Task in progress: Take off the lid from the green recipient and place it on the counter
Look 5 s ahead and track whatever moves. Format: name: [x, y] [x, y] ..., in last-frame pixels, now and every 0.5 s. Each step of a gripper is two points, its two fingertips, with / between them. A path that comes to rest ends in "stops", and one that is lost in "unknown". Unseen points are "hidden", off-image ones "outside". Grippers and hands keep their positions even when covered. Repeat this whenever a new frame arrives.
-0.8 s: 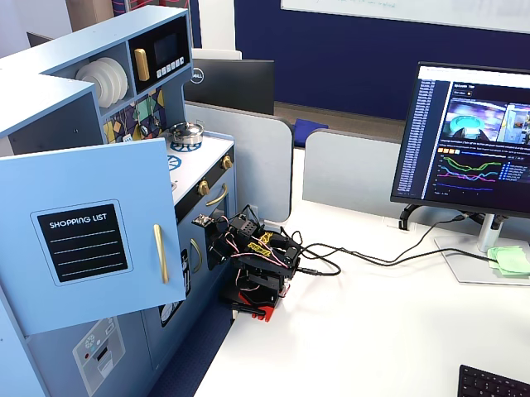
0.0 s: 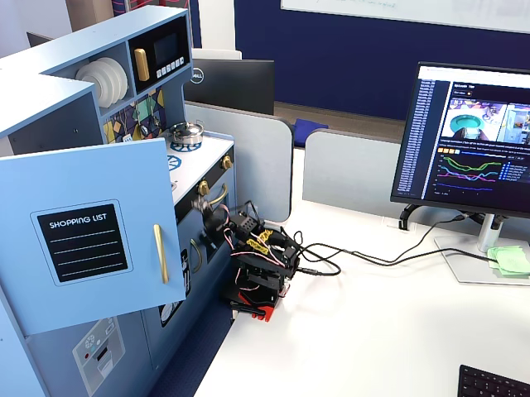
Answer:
green lid: hidden hidden hidden hidden [127, 136] [164, 136] [173, 160] [175, 167] stops
black robot gripper: [207, 258]/[211, 255] [183, 226]/[189, 220] [159, 194]/[167, 185] [145, 167]/[153, 158] [146, 147]/[151, 142] [172, 142]/[177, 138] [179, 162]/[184, 159] [176, 164]/[186, 161] [178, 192]/[190, 188] [193, 272]/[200, 265] [209, 276]/[212, 274]

